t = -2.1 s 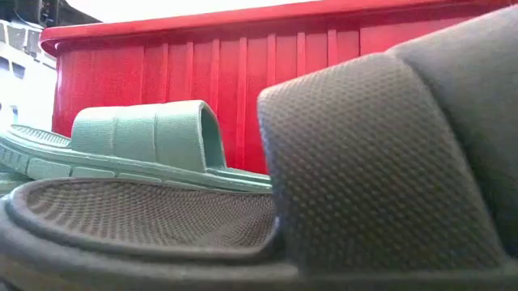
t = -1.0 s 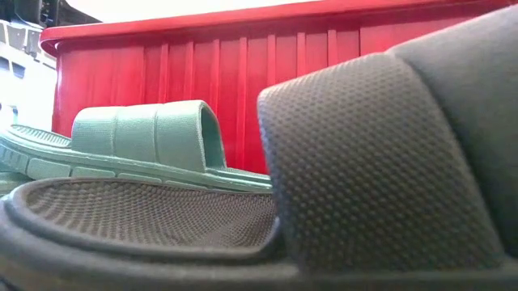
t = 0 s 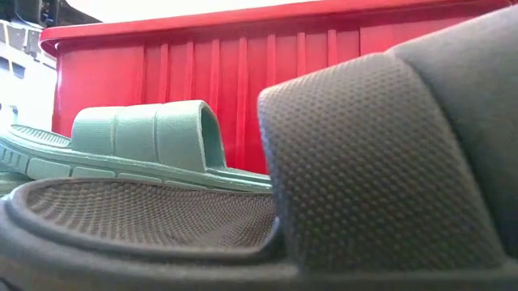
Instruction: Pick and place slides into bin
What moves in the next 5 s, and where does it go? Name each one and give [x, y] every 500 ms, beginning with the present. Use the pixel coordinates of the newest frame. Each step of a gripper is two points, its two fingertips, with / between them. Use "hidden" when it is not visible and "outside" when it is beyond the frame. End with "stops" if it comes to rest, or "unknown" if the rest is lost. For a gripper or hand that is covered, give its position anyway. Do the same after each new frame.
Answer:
left gripper: [112, 27]/[104, 31] [109, 26]/[103, 30] [107, 21]/[102, 28] [108, 9]/[104, 22] [108, 18]/[105, 22] [106, 20]/[102, 23] [97, 17]/[91, 20] [86, 23]/[78, 24] outside outside outside

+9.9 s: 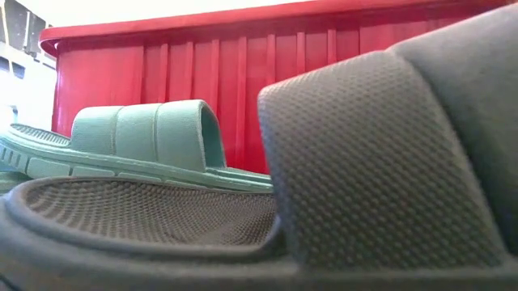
red plastic bin: [271, 109] [271, 109] [271, 109] [271, 109] [271, 109] [280, 110] [282, 110] [282, 110] [282, 110] [261, 111] [240, 113]

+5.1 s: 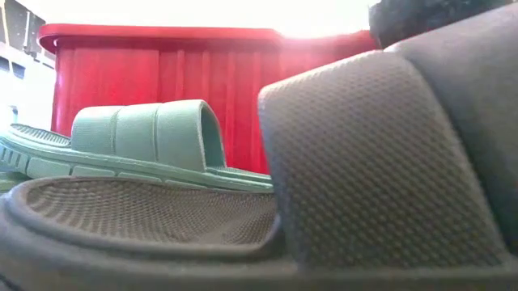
mint green slide: [144, 154] [144, 154] [144, 154] [157, 119] [182, 49] hidden hidden [370, 3] hidden hidden hidden
right gripper: [384, 77]/[397, 85] [339, 42]/[366, 78] [209, 48]/[255, 105] [149, 97]/[194, 136] outside outside outside outside [279, 74]/[295, 78] [263, 93]/[283, 97] outside

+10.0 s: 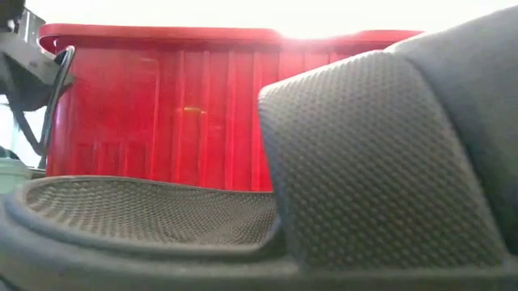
left gripper: outside outside outside outside [212, 69]/[227, 69] [201, 73]/[219, 73] [203, 71]/[228, 71] [214, 66]/[241, 66] [247, 69]/[275, 69] [251, 93]/[279, 93] [247, 101]/[275, 101]

